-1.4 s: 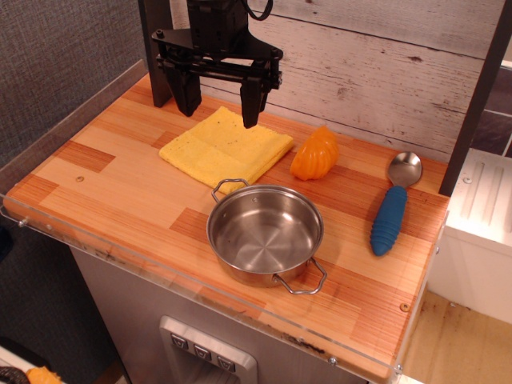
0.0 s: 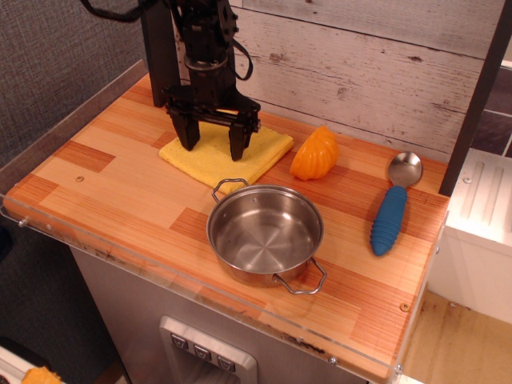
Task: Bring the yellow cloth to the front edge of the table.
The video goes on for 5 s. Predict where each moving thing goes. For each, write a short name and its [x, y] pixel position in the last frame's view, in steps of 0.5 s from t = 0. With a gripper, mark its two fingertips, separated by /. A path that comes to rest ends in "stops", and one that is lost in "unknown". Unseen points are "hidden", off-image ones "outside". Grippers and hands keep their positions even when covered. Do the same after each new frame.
yellow cloth: [226, 149] [228, 149] [203, 170] [203, 171] [203, 171] [202, 172] [188, 184] [151, 213] [140, 220] [145, 219] [150, 218]
black robot gripper: [190, 149]/[237, 160] [192, 149]/[237, 161] [164, 165]/[212, 178] [162, 168]/[210, 180] [161, 171]/[208, 183] [159, 174]/[205, 186] [143, 187]/[191, 199] [106, 216]/[156, 231] [94, 208]/[146, 221] [109, 162]/[162, 173] [124, 115]/[178, 126]

